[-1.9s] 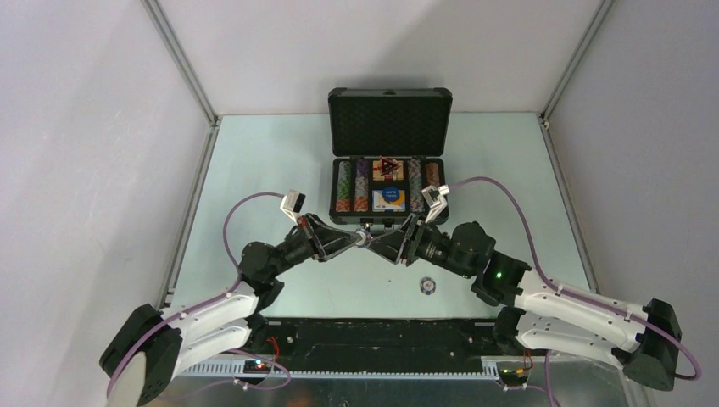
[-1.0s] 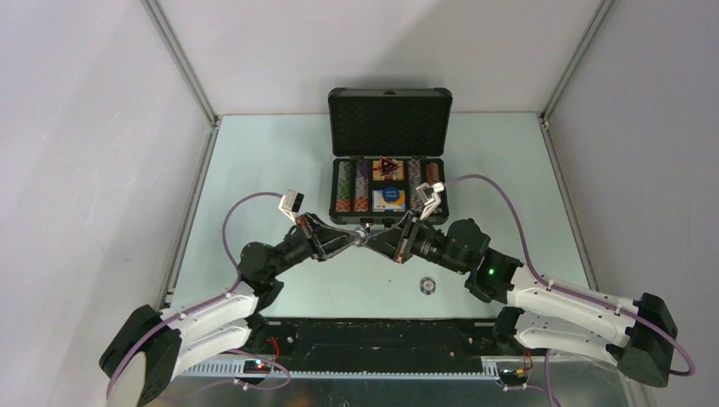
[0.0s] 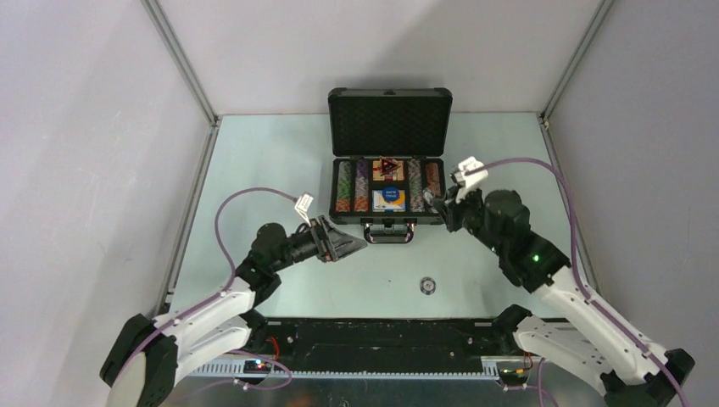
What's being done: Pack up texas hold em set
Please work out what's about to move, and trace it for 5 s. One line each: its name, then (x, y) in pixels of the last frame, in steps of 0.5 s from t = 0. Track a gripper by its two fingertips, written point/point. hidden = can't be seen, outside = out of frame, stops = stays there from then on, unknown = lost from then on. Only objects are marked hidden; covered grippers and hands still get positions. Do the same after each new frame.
robot's left gripper: (356, 242)/(366, 242) (320, 240)/(343, 242) (309, 244)/(335, 244) stops
robot's right gripper: (434, 198)/(434, 198) (420, 198)/(420, 198) (421, 197)/(421, 197) (422, 202)/(422, 202) (420, 202)/(420, 202) (419, 200)/(419, 200) (417, 196)/(417, 196) (419, 213)/(419, 213) stops

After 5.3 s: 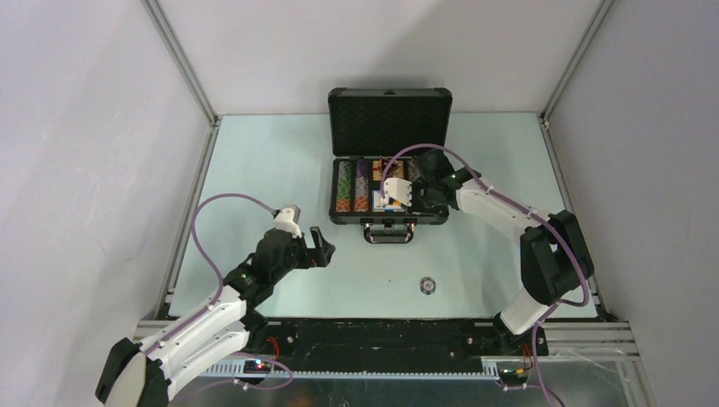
robot's right gripper: (421, 208)/(421, 208) (421, 207)/(421, 207) (432, 204)/(432, 204) (438, 198)/(438, 198) (440, 201)/(440, 201) (441, 202)/(441, 202) (438, 205)/(439, 198) (438, 206)/(439, 195) (439, 203)/(441, 192) (432, 183)/(436, 175) (437, 157)/(446, 154)

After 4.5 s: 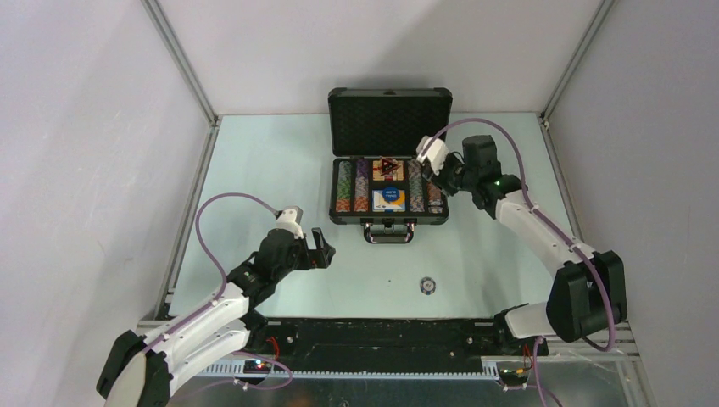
robot's right gripper: (431, 180)/(436, 172) (443, 153)/(450, 151) (441, 192)/(441, 192) (441, 192)/(441, 192) (437, 195)/(437, 195) (443, 188)/(443, 188) (455, 185)/(455, 185) (454, 209)/(454, 209) (443, 216)/(443, 216) (439, 212)/(439, 212) (438, 209)/(438, 209)

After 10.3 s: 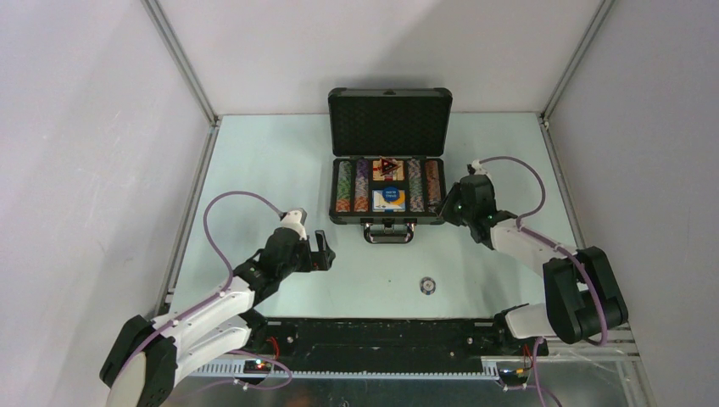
robot's right gripper: (436, 209)/(439, 210) (439, 208)/(441, 209) (439, 207)/(442, 208) (437, 207)/(439, 208) (436, 204)/(438, 205) (436, 204)/(438, 205) (438, 201)/(442, 202) (439, 172)/(455, 167) (452, 195)/(458, 176) (440, 209)/(440, 189) (433, 216)/(432, 197)

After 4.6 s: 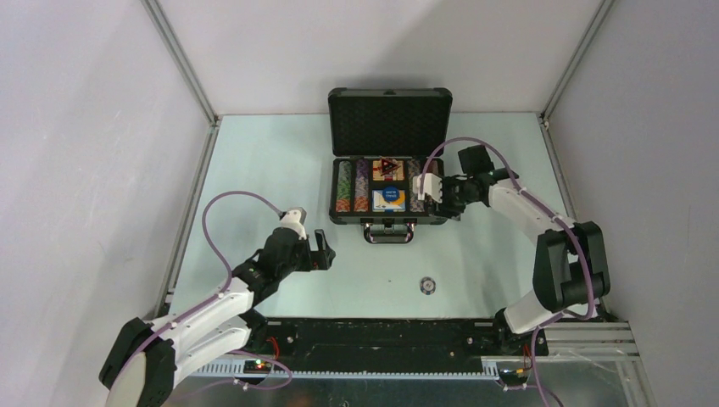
robot's right gripper: (436, 214)/(436, 195) (433, 216)/(432, 197) (434, 215)/(433, 196) (434, 215)/(433, 196) (435, 213)/(434, 194) (436, 213)/(435, 195) (435, 211)/(434, 195) (431, 205)/(431, 196) (436, 205)/(435, 197) (438, 208)/(438, 197) (428, 189)/(435, 169)

